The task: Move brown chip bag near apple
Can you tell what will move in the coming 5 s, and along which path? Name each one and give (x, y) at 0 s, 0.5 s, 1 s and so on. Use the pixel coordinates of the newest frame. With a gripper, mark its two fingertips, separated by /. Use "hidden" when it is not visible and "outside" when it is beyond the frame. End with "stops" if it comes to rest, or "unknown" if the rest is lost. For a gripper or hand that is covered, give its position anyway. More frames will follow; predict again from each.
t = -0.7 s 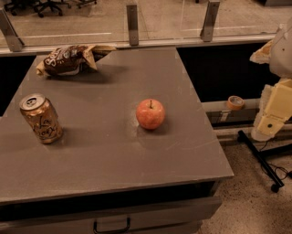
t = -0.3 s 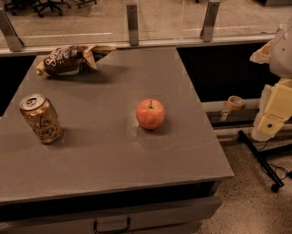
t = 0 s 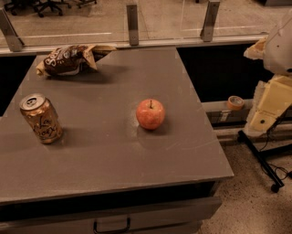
brown chip bag: (72, 60) (72, 60) (72, 60) (72, 60) (72, 60) (72, 60) (72, 60) (72, 60) (72, 60) (70, 59) (67, 56)
robot gripper: (250, 133)/(245, 54) (209, 125)/(206, 55) (161, 115)/(166, 51) (119, 103)/(134, 46) (97, 94)/(121, 42) (94, 93)/(118, 44) (87, 86)/(107, 46) (82, 79)/(98, 47) (83, 71)/(95, 46) (84, 61)/(93, 45) (85, 55)/(90, 48)

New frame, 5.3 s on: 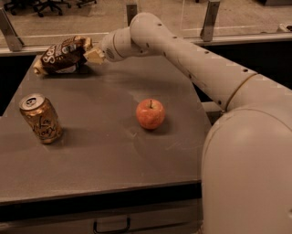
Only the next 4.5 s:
brown chip bag: (67, 56) (76, 56) (91, 57) (112, 61) (123, 65) (129, 67) (134, 70) (136, 75) (138, 80) (138, 80)
robot gripper: (85, 55)/(89, 49) (96, 53)/(98, 48) (110, 48)/(113, 43) (130, 49)/(133, 44) (142, 51)/(144, 46) (148, 53)/(151, 49) (154, 56)/(157, 51) (149, 64)/(156, 53) (143, 72)/(156, 54) (154, 64)/(169, 45)

